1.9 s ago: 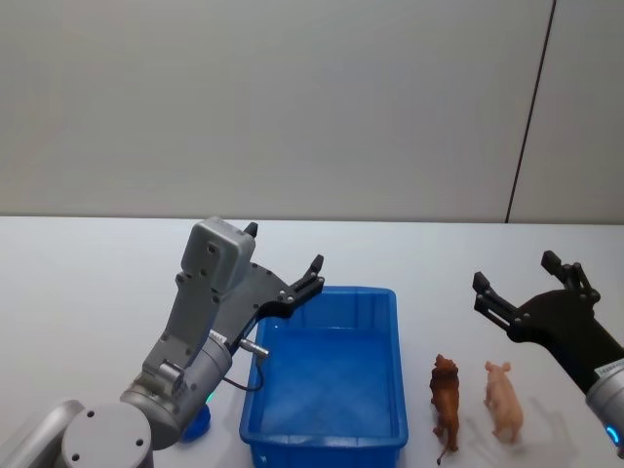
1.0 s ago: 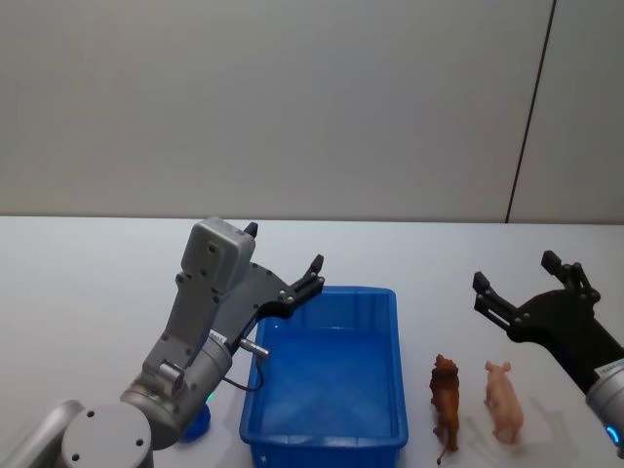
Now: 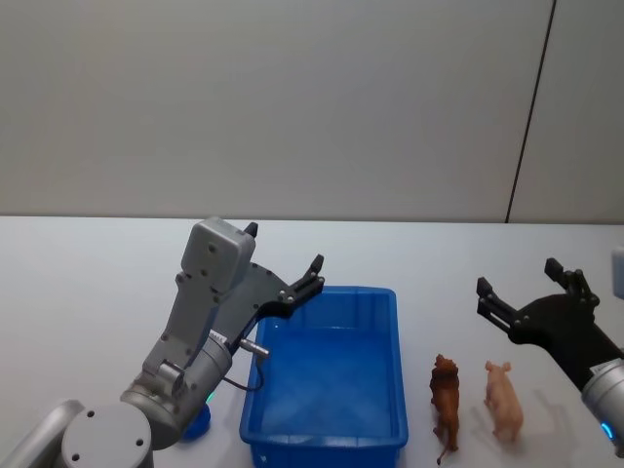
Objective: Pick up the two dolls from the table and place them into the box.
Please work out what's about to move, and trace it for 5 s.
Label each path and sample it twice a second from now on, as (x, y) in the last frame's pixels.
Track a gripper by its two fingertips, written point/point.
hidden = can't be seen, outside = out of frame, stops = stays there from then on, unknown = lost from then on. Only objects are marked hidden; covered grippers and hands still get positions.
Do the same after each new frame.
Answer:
pink toy pig: (504, 402) (504, 402) (504, 402) (504, 402) (504, 402) (504, 402) (509, 392) (514, 341) (478, 305) (424, 337) (371, 369)
robot's right gripper: (480, 287)/(543, 267) (480, 314)/(540, 294) (481, 353)/(541, 333) (484, 387)/(543, 369) (476, 407)/(533, 389) (481, 414)/(514, 404) (492, 409)/(515, 403) (497, 364)/(521, 357) (462, 329)/(485, 320) (392, 340)/(412, 327) (322, 373)/(350, 349)

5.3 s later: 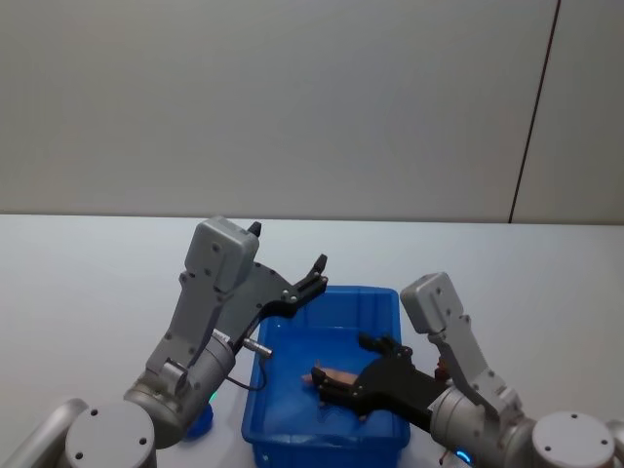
pink toy pig: (339, 388) (339, 388) (339, 388) (339, 388) (339, 388) (339, 388) (339, 388) (339, 388) (336, 389) (321, 395) (309, 400)
brown toy lion: (446, 402) (446, 402) (446, 402) (446, 402) (446, 402) (446, 402) (453, 391) (457, 361) (432, 327) (384, 355) (344, 376)
robot's right gripper: (313, 378)/(354, 344) (355, 364)/(406, 330) (413, 360)/(470, 332) (431, 379)/(491, 354) (416, 405)/(476, 382) (415, 421)/(463, 404) (446, 410)/(468, 403) (450, 377)/(469, 372) (425, 336)/(443, 329) (372, 326)/(390, 317) (334, 340)/(376, 318)

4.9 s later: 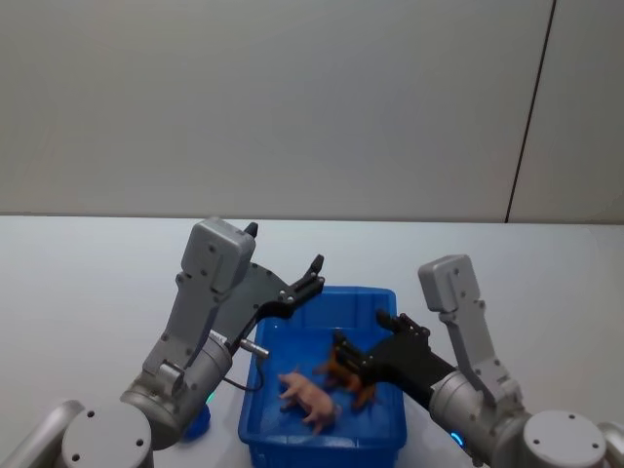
robot's left gripper: (252, 226)/(314, 256) (252, 226)/(314, 256) (252, 226)/(314, 256) (251, 227)/(313, 257) (231, 246)/(294, 271) (199, 285)/(262, 303) (182, 321)/(245, 335) (166, 355)/(227, 370) (150, 373)/(210, 387) (151, 383)/(209, 399) (161, 380)/(216, 397)
robot's right gripper: (337, 339)/(373, 320) (352, 326)/(407, 303) (419, 318)/(479, 301) (454, 323)/(516, 309) (465, 324)/(528, 312) stops

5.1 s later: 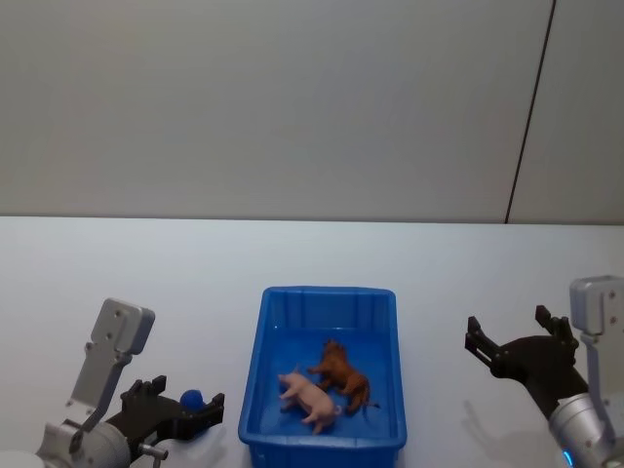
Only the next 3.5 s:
round blue toy: (193, 416) (195, 416) (197, 416) (195, 405) (206, 367) (239, 342) (275, 353) (311, 364)
robot's left gripper: (162, 379)/(216, 397) (172, 386)/(215, 400) (185, 402)/(202, 408) (182, 401)/(193, 405) (192, 353)/(200, 357) (238, 310)/(244, 314) (290, 291)/(303, 304) (334, 278)/(363, 314)

